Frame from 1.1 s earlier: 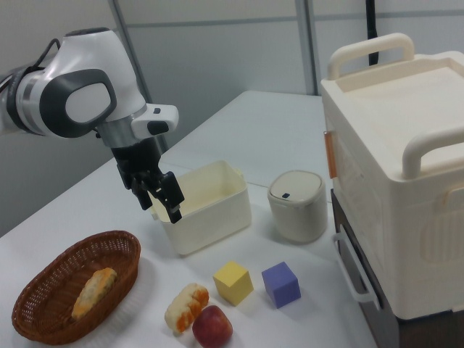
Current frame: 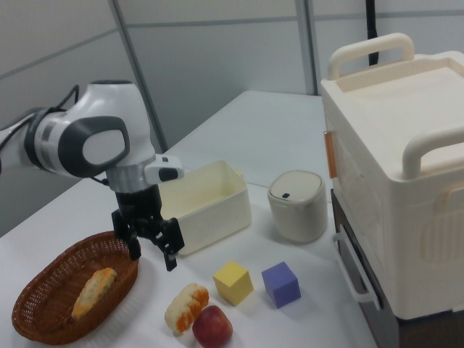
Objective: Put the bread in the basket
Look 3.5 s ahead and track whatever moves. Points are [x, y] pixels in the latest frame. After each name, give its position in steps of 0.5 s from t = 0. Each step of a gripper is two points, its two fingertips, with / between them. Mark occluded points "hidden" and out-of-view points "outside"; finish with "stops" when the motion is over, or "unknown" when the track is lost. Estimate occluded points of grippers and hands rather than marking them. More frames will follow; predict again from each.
bread roll with orange crust: [186, 308] [186, 308] [170, 293] [150, 274] [127, 261] [97, 267] [80, 270] [80, 270]
gripper: [172, 268]/[139, 259] [196, 293]/[165, 284] [200, 301]/[173, 294] [187, 284]/[179, 282] [128, 248]/[119, 247] [96, 242]/[75, 240] [160, 214]/[136, 207] [183, 218]/[155, 204]

